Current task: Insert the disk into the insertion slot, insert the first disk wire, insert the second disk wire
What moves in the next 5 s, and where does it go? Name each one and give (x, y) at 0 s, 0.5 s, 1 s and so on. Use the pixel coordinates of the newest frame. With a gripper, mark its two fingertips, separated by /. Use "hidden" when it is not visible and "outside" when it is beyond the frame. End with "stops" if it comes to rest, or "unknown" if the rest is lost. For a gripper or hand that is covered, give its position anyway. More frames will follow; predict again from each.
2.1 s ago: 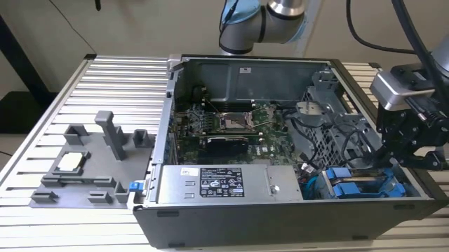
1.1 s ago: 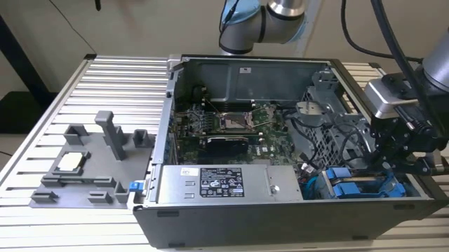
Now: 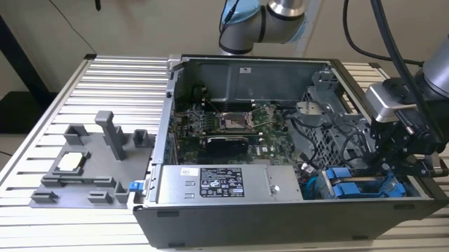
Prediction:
gripper: (375, 163)/(378, 168) (375, 163)/(378, 168) (374, 164)/(377, 169) (373, 165)/(376, 170) (372, 165)/(375, 170) (372, 163)/(377, 171) (375, 159)/(380, 168) (380, 153)/(386, 162) (388, 144)/(395, 153) (393, 138)/(400, 147) (391, 137)/(398, 146)

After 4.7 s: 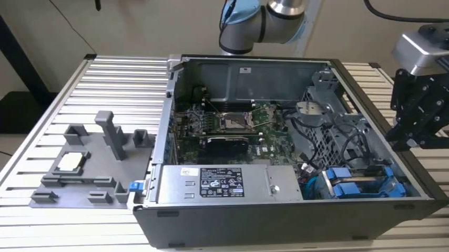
gripper: (393, 138)/(400, 147) (389, 136)/(395, 145) (378, 133)/(384, 142) (367, 132)/(373, 140) (354, 125)/(359, 134) (342, 118)/(345, 126) (337, 118)/(341, 127) (333, 120)/(338, 128) (329, 122)/(334, 130) (326, 122)/(331, 130) (325, 121)/(330, 129)

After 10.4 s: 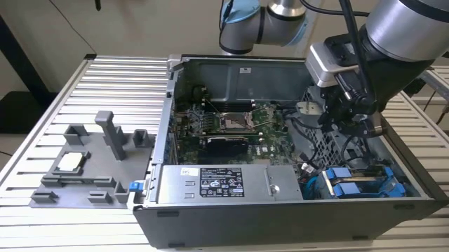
black disk data cable: (307, 132) (307, 132) (306, 131) (306, 130) (305, 128) (306, 131) (308, 134) (309, 137) (311, 139) (313, 141) (318, 141)
gripper: (325, 123)/(327, 128) (323, 122)/(328, 130) (323, 122)/(327, 131) (322, 121)/(324, 125) (322, 119)/(324, 122) (322, 120)/(324, 123) (325, 128)/(327, 131) (328, 137)/(330, 140) (331, 143)/(333, 146) (332, 146)/(334, 149) (335, 146)/(337, 149)

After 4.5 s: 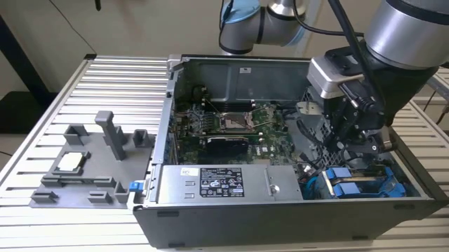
black disk data cable: (313, 141) (318, 141) (322, 141) (325, 141) (328, 141) (331, 141) (335, 141) (338, 141) (340, 142) stops
gripper: (332, 146)/(334, 149) (335, 146)/(337, 149) (343, 146)/(345, 149) (349, 148)/(351, 151) (352, 151)/(354, 154) (353, 153)/(355, 156) (354, 155)/(356, 158) (358, 157)/(360, 160) (362, 159)/(364, 162) stops

